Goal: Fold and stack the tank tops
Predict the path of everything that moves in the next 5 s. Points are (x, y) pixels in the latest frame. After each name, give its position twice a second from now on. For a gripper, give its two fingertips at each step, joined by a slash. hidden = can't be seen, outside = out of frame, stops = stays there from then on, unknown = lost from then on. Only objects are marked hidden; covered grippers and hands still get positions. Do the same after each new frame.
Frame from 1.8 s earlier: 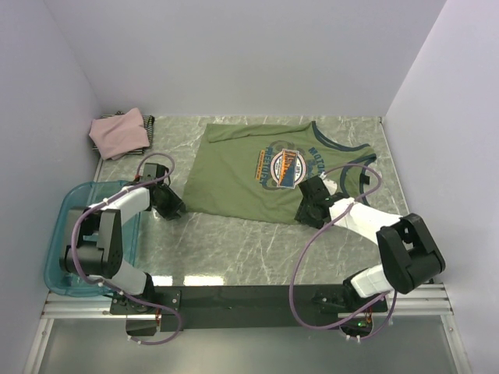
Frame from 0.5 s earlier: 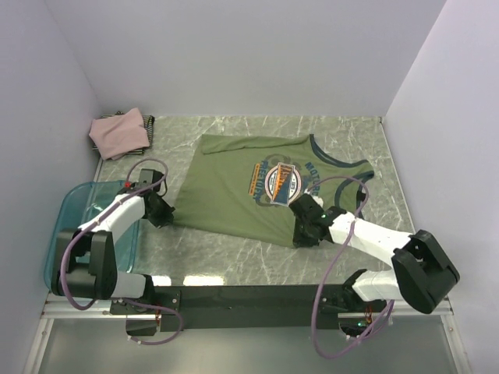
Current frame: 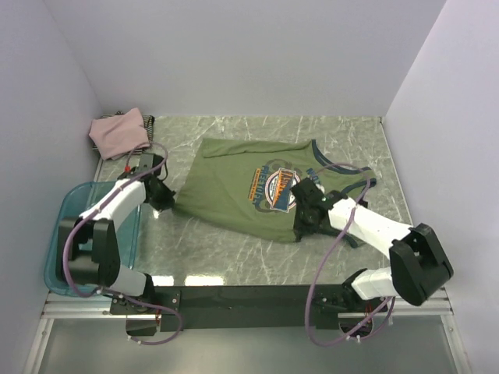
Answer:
green printed tank top: (270, 189) (277, 185) stops
robot's left gripper: (172, 206)/(172, 206) (183, 176)/(183, 176) (190, 170)/(190, 170) (190, 171)/(190, 171) (190, 171)/(190, 171) (190, 171)/(190, 171) (190, 171)/(190, 171) (190, 166)/(191, 165) (175, 173)/(182, 165) (179, 200)/(186, 191) (183, 193)/(186, 189)
robot's right gripper: (297, 233)/(297, 233) (302, 210)/(302, 210) (299, 199)/(306, 202) (295, 207)/(304, 210) (299, 207)/(299, 207) (309, 195)/(309, 195) (310, 196)/(310, 196) (311, 191)/(311, 191) (310, 186)/(318, 189) (321, 214)/(327, 217) (320, 217)/(327, 222)

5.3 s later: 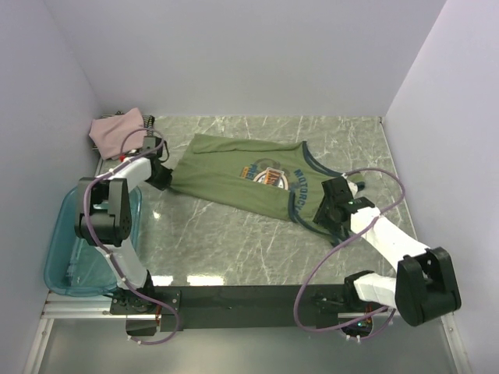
green printed tank top: (267, 182) (256, 183) stops
robot's left gripper: (168, 185)/(168, 185) (154, 186)/(154, 186) (152, 187)/(152, 187) stops
robot's right gripper: (316, 222)/(324, 225) (318, 220)/(327, 224) (319, 236)/(327, 240) (321, 240)/(321, 240) (321, 236)/(328, 242) (321, 237)/(327, 242) (325, 241)/(325, 241) (335, 234)/(335, 234) (332, 217)/(332, 217) (316, 198)/(320, 200) (311, 196)/(316, 198)

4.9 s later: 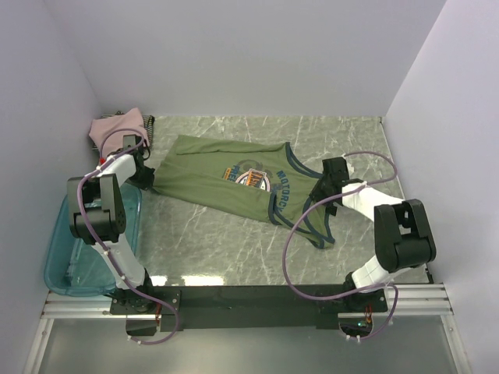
robot's left gripper: (150, 187)/(150, 187) (150, 187)/(150, 187) (150, 187)/(150, 187) (151, 185)/(151, 185) (153, 180)/(156, 175) (176, 175)/(180, 170) (209, 189)/(214, 185) (211, 195)/(215, 191) (211, 198)/(214, 194) stops
robot's right gripper: (311, 196)/(316, 199) (313, 195)/(313, 195) (323, 193)/(323, 193) (324, 190)/(330, 194) (300, 216)/(309, 218) (293, 226)/(303, 227) (290, 223)/(301, 224) (291, 229)/(298, 229) (297, 228)/(297, 228) (309, 208)/(309, 208) (304, 212)/(317, 213)

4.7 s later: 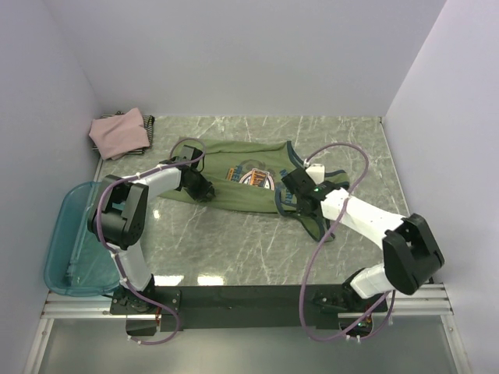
green printed tank top: (256, 182) (252, 183) (247, 184) (245, 184) (245, 183) (245, 187) (244, 189) (244, 189) (244, 189) (256, 193) (270, 203)
robot's left gripper: (210, 199)/(214, 196) (206, 199)/(210, 195) (197, 196)/(201, 192) (196, 196)/(199, 192) (195, 196)/(199, 192) (195, 196)/(198, 192) (193, 196)/(198, 191) (189, 181)/(194, 175) (165, 182)/(169, 177) (172, 192)/(176, 187) (193, 220)/(199, 210)
robot's right gripper: (309, 210)/(309, 210) (307, 209)/(319, 211) (317, 244)/(326, 250) (312, 244)/(320, 251) (327, 223)/(327, 223) (326, 255)/(326, 255) (320, 224)/(324, 227) (285, 189)/(289, 192) (243, 206)/(247, 207) (269, 214)/(277, 218) (306, 232)/(314, 239)

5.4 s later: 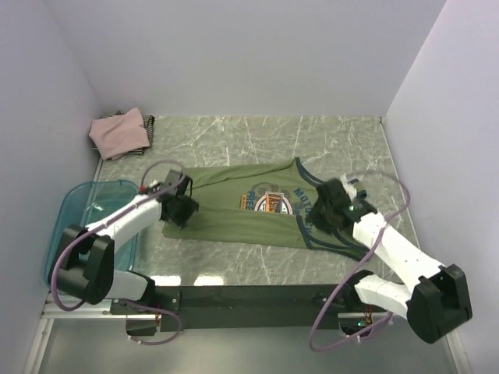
robot's left gripper: (188, 223)/(196, 211) (183, 187)/(188, 178) (183, 191)/(187, 184) (185, 186)/(186, 184) (185, 183)/(185, 183) (184, 180)/(184, 180) (184, 175)/(184, 175) (183, 173)/(183, 173) (184, 172)/(184, 172) (181, 165)/(181, 165) (179, 162)/(179, 162)
robot's right gripper: (307, 220)/(316, 226) (290, 162)/(299, 165) (297, 159)/(305, 162) (297, 159)/(304, 162) (295, 159)/(304, 162) (294, 154)/(301, 157) (296, 157)/(299, 158) (296, 158)/(299, 160) (297, 161)/(297, 161) (301, 165)/(301, 165) (304, 171)/(304, 171)

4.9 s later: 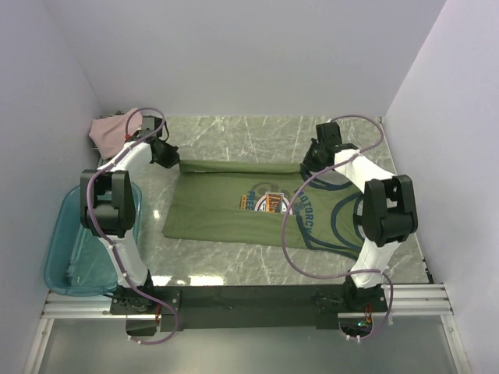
green printed tank top: (270, 208) (269, 210) (269, 214) (269, 215) (269, 216) (269, 217) (269, 217) (269, 217) (266, 216) (256, 212) (246, 208)
robot's left gripper: (179, 161)/(179, 161) (177, 160)/(177, 160) (176, 175)/(176, 175) (174, 183)/(174, 183) (173, 191)/(173, 191) (171, 197)/(171, 197) (171, 203)/(173, 200) (175, 168)/(178, 165) (218, 192)/(219, 190) (197, 185)/(198, 184) (187, 179)/(190, 177)
robot's right gripper: (304, 167)/(304, 167) (302, 180)/(302, 180) (301, 197)/(301, 197) (301, 205)/(301, 205) (301, 209)/(301, 209) (301, 211)/(301, 211) (300, 213)/(303, 214) (314, 194)/(321, 197) (331, 182)/(337, 187) (335, 186)/(341, 190) (333, 171)/(338, 176)

